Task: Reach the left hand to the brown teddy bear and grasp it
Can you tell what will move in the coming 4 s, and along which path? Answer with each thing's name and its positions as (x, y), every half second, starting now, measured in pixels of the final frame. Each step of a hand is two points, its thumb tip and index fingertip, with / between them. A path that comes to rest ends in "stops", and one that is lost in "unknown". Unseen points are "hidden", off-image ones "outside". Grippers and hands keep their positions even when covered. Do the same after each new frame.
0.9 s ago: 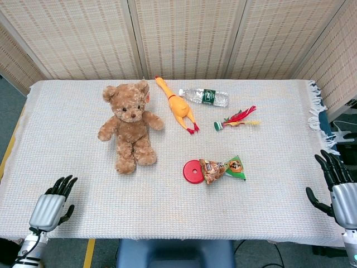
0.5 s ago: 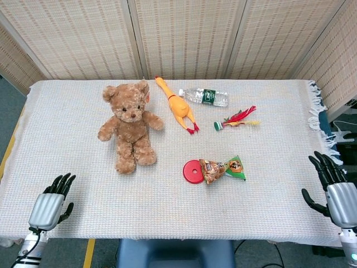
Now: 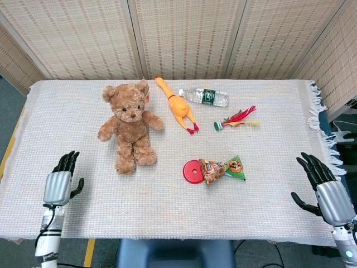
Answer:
left hand: (82, 179)/(79, 152) (100, 157)/(91, 133) (108, 145)/(96, 122) (117, 142)/(104, 120) (114, 140)/(106, 122) (112, 139)/(108, 125) (113, 141)/(109, 128) (115, 144)/(111, 132) (115, 145)/(111, 132)

